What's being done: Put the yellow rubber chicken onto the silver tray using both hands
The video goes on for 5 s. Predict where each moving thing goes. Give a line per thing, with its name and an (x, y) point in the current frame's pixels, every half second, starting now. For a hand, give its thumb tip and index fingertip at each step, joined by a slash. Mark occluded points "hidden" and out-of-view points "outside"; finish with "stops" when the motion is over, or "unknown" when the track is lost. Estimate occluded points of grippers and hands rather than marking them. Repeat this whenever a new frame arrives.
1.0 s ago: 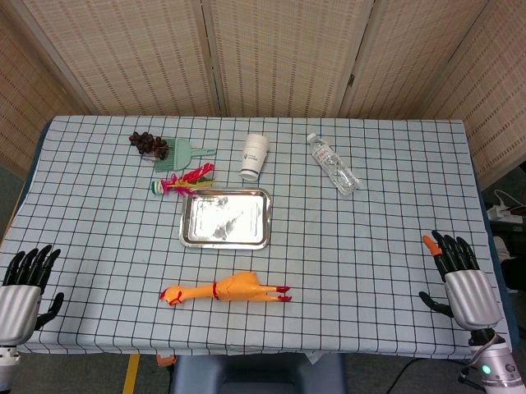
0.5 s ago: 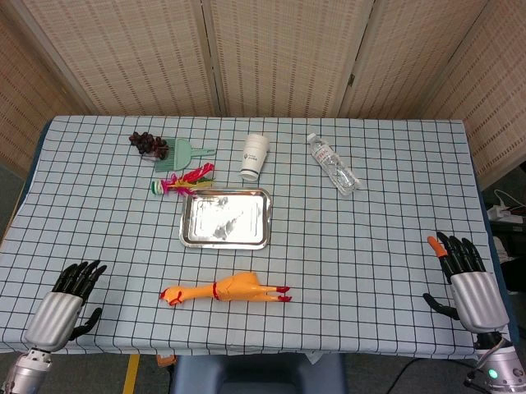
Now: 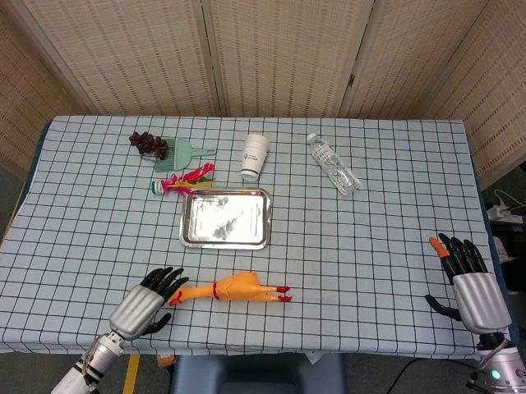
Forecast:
yellow rubber chicken: (229, 290) (229, 290) (229, 290) (238, 291) (246, 291) (245, 288) (244, 285) (244, 285) (243, 284) (244, 287) (245, 289)
left hand: (169, 314)/(187, 279) (187, 305)/(204, 273) (192, 300)/(201, 277) (198, 294)/(205, 279) (205, 296)/(210, 282) (201, 294)/(206, 280) stops
right hand: (427, 296)/(431, 239) (429, 297)/(434, 239) (428, 296)/(431, 239) (426, 298)/(428, 240) (408, 299)/(406, 242) (354, 296)/(342, 236) (297, 303)/(280, 244) (264, 305)/(249, 257) (259, 298)/(248, 261) (266, 302)/(248, 243) (268, 307)/(251, 253)

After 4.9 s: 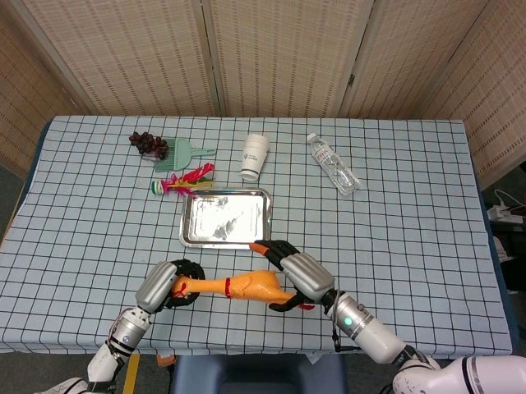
yellow rubber chicken: (245, 288) (244, 292) (241, 289) (236, 284) (230, 258) (223, 215) (224, 213) (228, 216) (224, 227) stops
left hand: (198, 293)/(203, 278) (198, 293)/(203, 278) (195, 290)/(201, 275) (190, 281)/(197, 266) (182, 260)/(188, 245) (178, 224)/(181, 208) (182, 224)/(185, 204) (187, 234)/(193, 193) (183, 251)/(193, 210) (165, 258)/(174, 214) (90, 305)/(92, 260)
right hand: (270, 306)/(251, 245) (264, 308)/(251, 275) (264, 306)/(251, 268) (275, 304)/(255, 241) (310, 283)/(298, 215) (327, 267)/(320, 203) (328, 262)/(322, 199) (331, 264)/(325, 199) (333, 269)/(326, 204) (357, 279)/(351, 214) (416, 302)/(421, 242)

